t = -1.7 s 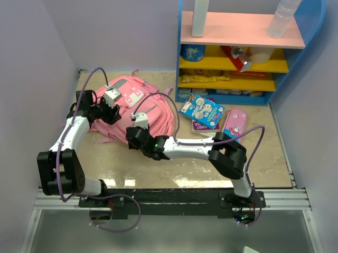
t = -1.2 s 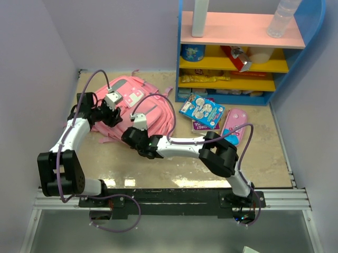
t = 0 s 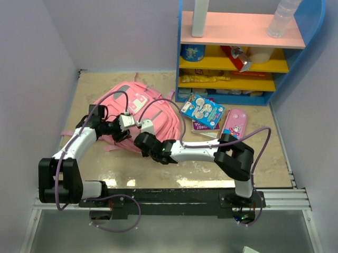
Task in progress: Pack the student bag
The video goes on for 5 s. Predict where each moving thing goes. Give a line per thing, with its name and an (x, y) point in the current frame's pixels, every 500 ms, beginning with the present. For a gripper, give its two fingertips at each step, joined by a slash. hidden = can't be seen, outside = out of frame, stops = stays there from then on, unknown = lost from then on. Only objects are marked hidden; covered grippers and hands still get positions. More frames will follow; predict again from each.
pink backpack: (136, 116) (136, 110) (136, 112) (135, 115) (134, 117) (134, 119) (134, 120) (135, 122) (133, 126) (130, 129) (130, 130)
robot's left gripper: (130, 128)/(133, 137) (136, 137)/(136, 147) (137, 127)/(137, 138) (137, 132)/(137, 138) (138, 137)/(138, 137) (136, 141)/(136, 142) (131, 143)/(131, 144) (128, 123)/(127, 142) (152, 130)/(153, 148) (141, 133)/(146, 148) (143, 144)/(143, 144)
robot's right gripper: (144, 145)/(144, 145) (149, 135)/(149, 135) (145, 138)/(146, 138) (142, 141)/(142, 141) (147, 140)/(147, 140) (164, 129)/(164, 129) (164, 119)/(164, 119) (170, 120)/(170, 120) (162, 137)/(162, 136) (157, 141)/(157, 141) (158, 140)/(158, 140)

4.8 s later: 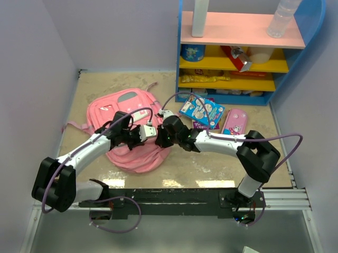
pink backpack: (129, 130) (131, 131) (133, 136) (133, 138) (133, 137) (131, 138) (131, 139) (130, 139) (133, 137) (136, 133) (138, 128)
robot's left gripper: (144, 143)/(144, 143) (141, 145)/(141, 146) (139, 151)/(139, 151) (135, 154)/(135, 154) (134, 149)/(134, 149) (133, 150)/(133, 150) (132, 150)/(132, 150) (132, 148)/(132, 149) (133, 146)/(133, 146) (136, 140)/(136, 140) (143, 134)/(143, 134)
robot's right gripper: (156, 142)/(157, 142) (158, 135)/(158, 135) (154, 128)/(161, 125) (167, 121)/(172, 120) (161, 131)/(167, 126) (159, 133)/(165, 129) (157, 134)/(161, 130) (157, 133)/(157, 133) (160, 129)/(160, 129) (160, 146)/(161, 146) (152, 151)/(152, 150)

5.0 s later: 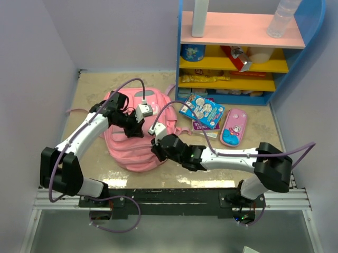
pink backpack: (138, 129) (130, 121) (124, 123) (123, 123) (124, 123) (125, 124) (126, 124) (128, 124) stops
pink and blue pencil case: (234, 128) (234, 128) (234, 128) (234, 128) (234, 128) (234, 128) (235, 128) (236, 129) (238, 130) (241, 131) (228, 129)
robot's left gripper: (143, 134)/(143, 134) (139, 117)/(140, 117) (138, 116)/(138, 116) (138, 113)/(138, 113) (138, 110)/(138, 110) (138, 113)/(139, 113) (139, 113)/(139, 114) (140, 113)/(140, 114) stops
robot's right gripper: (151, 151)/(152, 150) (131, 144)/(131, 144) (121, 154)/(121, 154) (111, 154)/(114, 150) (143, 124)/(157, 118) (213, 106)/(230, 111) (230, 118)/(247, 125) (228, 121)/(244, 127) (230, 123)/(246, 129) (237, 122)/(239, 122) (228, 118)/(229, 118)

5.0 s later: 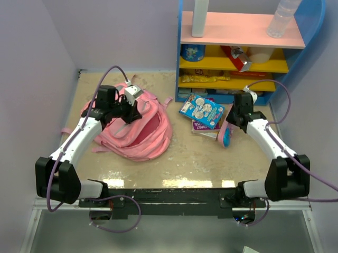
pink backpack: (129, 124) (130, 124) (131, 124) (132, 124) (132, 125) (133, 125) (134, 126) (136, 126) stops
pink and blue pencil case: (228, 129) (211, 138) (215, 148) (215, 148) (213, 148) (210, 144) (193, 135) (172, 127) (153, 122) (145, 125) (138, 126)
blue book: (202, 111) (185, 113) stops
purple book: (204, 115) (196, 116) stops
robot's left gripper: (141, 115)/(142, 116) (142, 115)/(142, 115) (142, 114)/(142, 114) (143, 115)/(143, 115) (143, 115)/(143, 115) (143, 115)/(143, 116) (144, 114)/(144, 114) (144, 113)/(144, 113) (143, 110)/(143, 111) (141, 107)/(142, 107) (145, 112)/(145, 113)
robot's right gripper: (229, 118)/(231, 119) (198, 115)/(198, 115) (198, 124)/(216, 129) (219, 137)/(235, 147) (216, 139)/(229, 151) (210, 135)/(220, 145) (217, 129)/(219, 131) (180, 110)/(183, 112) (154, 112)/(157, 114) (133, 119)/(145, 123) (164, 117)/(165, 117)

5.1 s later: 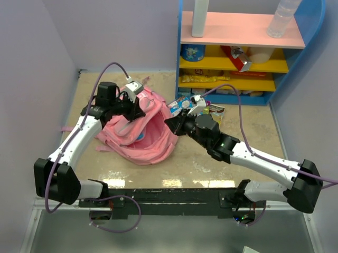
pink backpack: (137, 126) (136, 124) (137, 123) (137, 122) (138, 120) (138, 119) (137, 120) (132, 119) (131, 119) (131, 120) (131, 122)
robot's left gripper: (145, 113)/(145, 113) (149, 116)/(149, 116) (154, 113)/(154, 113) (153, 111)/(153, 111) (152, 110)/(152, 110) (152, 108)/(152, 109) (149, 108)/(149, 108) (143, 112)/(148, 116) (116, 89)/(126, 96) (112, 106)/(119, 110) (111, 115)/(117, 119)
robot's right gripper: (165, 121)/(166, 121) (133, 157)/(142, 150) (119, 157)/(131, 150) (119, 152)/(130, 148) (121, 143)/(128, 142) (126, 139)/(126, 139) (145, 144)/(145, 144) (150, 148)/(150, 148) (150, 150)/(150, 150) (155, 144)/(155, 144) (161, 137)/(161, 137)

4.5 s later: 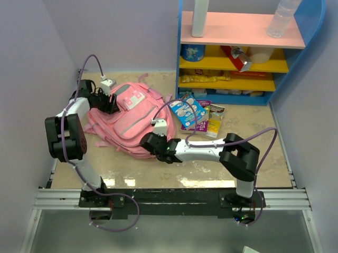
robot's left gripper: (112, 106)/(119, 110) (111, 115)/(117, 119) (109, 124)/(115, 128) (109, 128)/(115, 132) (109, 128)/(114, 132) (108, 129)/(114, 132) (109, 130)/(114, 133) (108, 134)/(111, 135) (103, 136)/(105, 138) stops
robot's right gripper: (155, 144)/(155, 144) (161, 137)/(161, 137) (140, 154)/(149, 151) (128, 161)/(136, 157) (125, 163)/(133, 160) (125, 157)/(131, 156) (140, 159)/(143, 159) (152, 150)/(156, 150) (142, 148)/(150, 148) (133, 156)/(141, 155) (132, 154)/(138, 153)

